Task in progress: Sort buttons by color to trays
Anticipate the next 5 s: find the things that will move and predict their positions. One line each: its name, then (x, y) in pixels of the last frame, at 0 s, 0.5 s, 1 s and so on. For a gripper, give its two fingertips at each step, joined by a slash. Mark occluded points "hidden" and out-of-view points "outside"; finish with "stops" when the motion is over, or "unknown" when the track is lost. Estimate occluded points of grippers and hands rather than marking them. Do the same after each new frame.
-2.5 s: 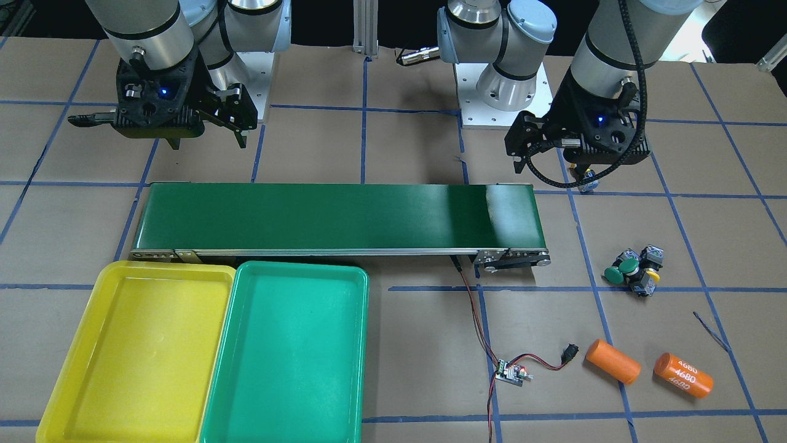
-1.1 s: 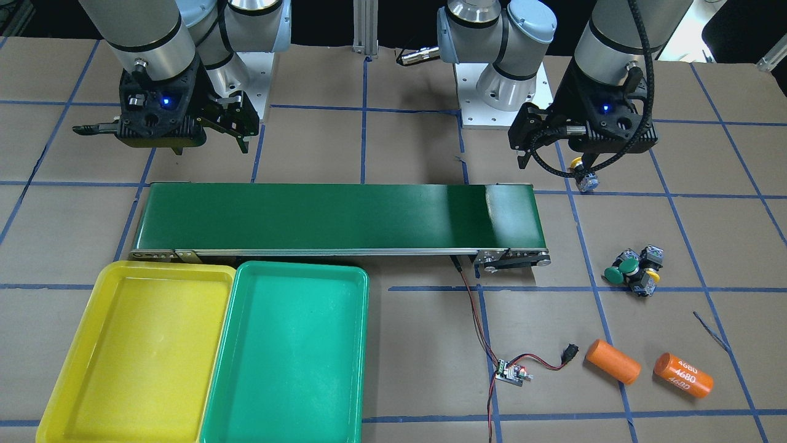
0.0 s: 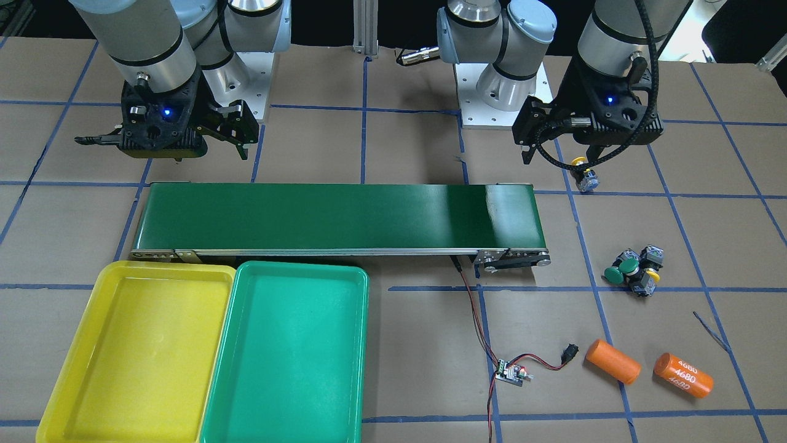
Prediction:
robot's left gripper: (586, 160)/(527, 161) (591, 173)/(533, 174) (635, 204)/(579, 209) (684, 258)/(629, 255) (706, 322)/(653, 314) (721, 355)/(667, 341) (718, 362)/(666, 347) (718, 368)/(667, 353) (717, 375)/(667, 360) stops

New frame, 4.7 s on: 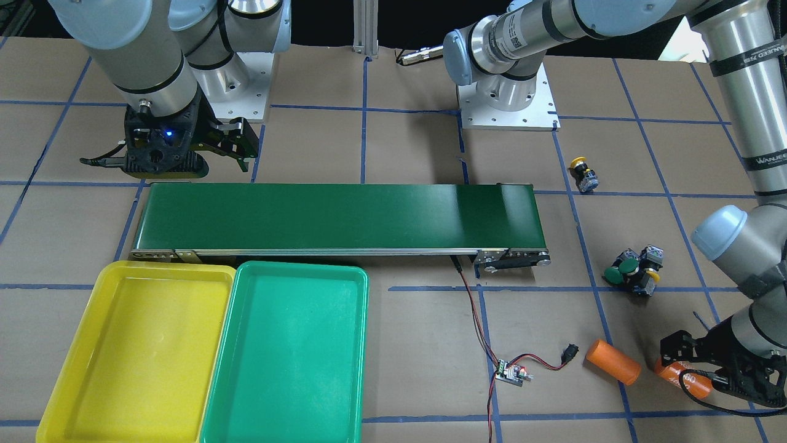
orange cylinder with white print: (682, 375) (683, 376) (684, 376) (660, 344) (615, 283) (568, 231) (528, 207) (521, 206) (514, 206) (505, 210) (496, 214)
robot's left gripper: (716, 379)/(666, 363) (713, 382)/(664, 366) (709, 383)/(662, 367) (710, 374)/(663, 359) (674, 302)/(625, 294) (581, 221)/(539, 224) (544, 203)/(505, 206) (534, 202)/(495, 205) (538, 202)/(497, 205) (589, 221)/(541, 223) (677, 289)/(621, 283)

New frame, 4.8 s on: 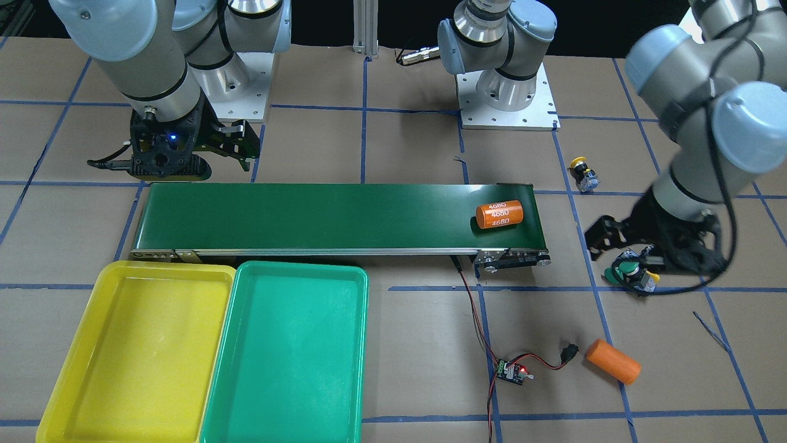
orange cylinder with white print: (499, 214) (491, 215) (482, 215) (475, 215) (467, 215) (459, 215) (451, 215) (445, 215) (437, 215) (429, 215) (420, 215)
plain orange cylinder: (612, 361) (612, 361) (612, 361) (612, 361) (613, 361) (613, 361) (614, 361) (614, 359) (614, 350) (614, 339) (614, 329)
robot's left gripper: (645, 256)/(591, 254) (688, 338)/(632, 327) (659, 373)/(609, 356) (641, 371)/(595, 354) (637, 371)/(591, 353) (638, 371)/(592, 354) (639, 372)/(593, 355) (636, 371)/(590, 353) (631, 371)/(587, 352) (631, 363)/(590, 347) (633, 344)/(590, 333)
robot's right gripper: (245, 166)/(188, 166) (244, 165)/(188, 166) (244, 164)/(187, 165) (243, 162)/(186, 163) (243, 162)/(185, 162) (243, 160)/(186, 161) (247, 150)/(192, 151) (251, 137)/(198, 137) (256, 118)/(206, 118) (263, 98)/(216, 99) (270, 93)/(227, 93)

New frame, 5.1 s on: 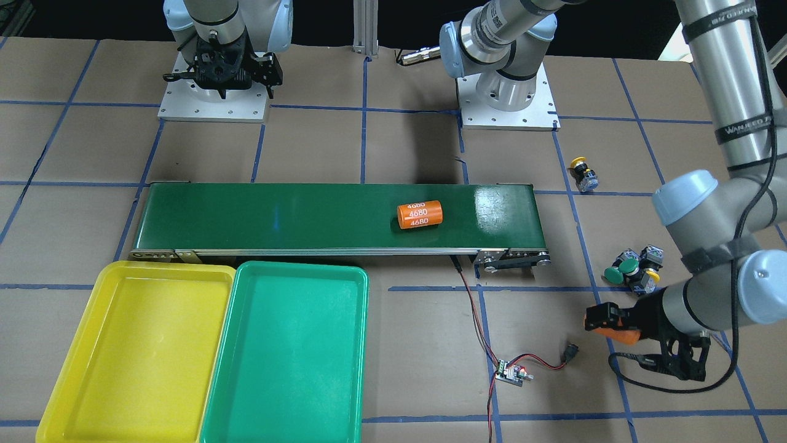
orange cylinder with white print: (419, 215) (411, 215) (405, 215) (398, 215) (387, 215) (377, 215) (369, 215) (362, 215) (354, 215) (347, 215) (335, 215)
plain orange cylinder: (614, 327) (595, 252) (566, 232) (536, 218) (519, 217) (509, 218) (501, 217) (493, 217) (486, 217) (479, 217) (468, 217)
robot's left gripper: (631, 337)/(588, 327) (612, 261)/(569, 257) (566, 210)/(527, 211) (542, 215)/(503, 217) (539, 218)/(499, 220) (539, 215)/(499, 217) (582, 218)/(539, 223) (650, 234)/(612, 246) (659, 261)/(628, 275) (647, 268)/(627, 281) (646, 266)/(628, 281)
robot's right gripper: (270, 95)/(226, 95) (252, 106)/(206, 102) (248, 111)/(201, 107) (256, 119)/(208, 119) (262, 121)/(219, 138) (261, 125)/(240, 155) (254, 144)/(250, 177) (252, 164)/(250, 199) (251, 175)/(250, 212) stops

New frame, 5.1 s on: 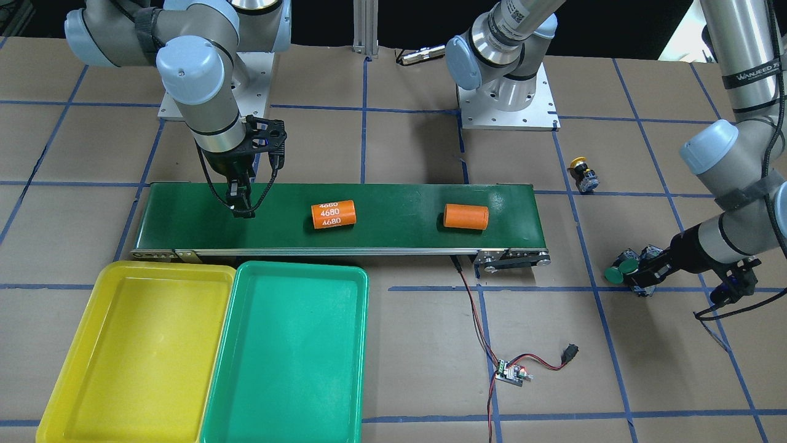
orange cylinder with white print: (333, 215) (325, 215) (316, 215) (308, 215) (299, 215) (290, 215) (281, 215) (273, 215) (264, 215) (257, 215) (248, 215)
plain orange cylinder: (466, 217) (458, 217) (449, 217) (441, 217) (433, 217) (425, 217) (416, 217) (408, 217) (400, 216) (392, 214) (384, 213)
green push button: (637, 277) (639, 276) (642, 275) (627, 265) (596, 246) (566, 228) (544, 222) (524, 219) (508, 218) (500, 218) (492, 218)
robot's left gripper: (645, 266)/(627, 281) (635, 261)/(618, 276) (632, 264)/(621, 273) (644, 260)/(632, 270) (625, 242)/(609, 249) (568, 213)/(549, 216) (541, 205)/(523, 204) (529, 208)/(510, 206) (548, 208)/(505, 204) (623, 214)/(577, 215) (638, 194)/(602, 197)
robot's right gripper: (252, 178)/(251, 215) (250, 180)/(249, 217) (247, 182)/(246, 219) (245, 183)/(243, 220) (245, 183)/(244, 221) (243, 187)/(241, 224) (240, 194)/(236, 231) stops

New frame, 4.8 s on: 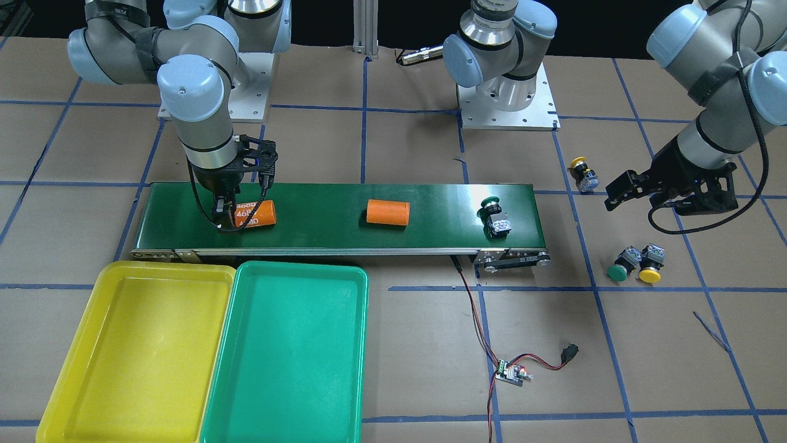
orange cylinder with white print: (252, 215) (243, 215) (234, 215) (226, 215) (219, 215) (211, 215) (199, 215) (189, 215) (180, 215) (172, 215) (163, 215)
plain orange cylinder: (387, 213) (379, 213) (372, 213) (364, 213) (357, 213) (350, 213) (338, 213) (329, 213) (320, 213) (312, 213) (304, 213)
green push button: (496, 218) (487, 218) (479, 218) (472, 218) (465, 218) (458, 218) (447, 218) (438, 218) (431, 218) (423, 218) (414, 218)
yellow push button: (583, 175) (583, 175) (583, 175) (584, 175) (585, 175) (587, 176) (618, 203) (601, 213) (562, 216) (536, 217) (521, 216)
robot's left gripper: (647, 204)/(606, 207) (619, 185)/(588, 187) (606, 176)/(574, 179) (605, 175)/(573, 178) (598, 178)/(575, 181) (602, 186)/(590, 188) (631, 214)/(617, 214) (616, 226)/(600, 224) (564, 229)/(549, 228) (541, 223)/(527, 222) (534, 221)/(517, 220)

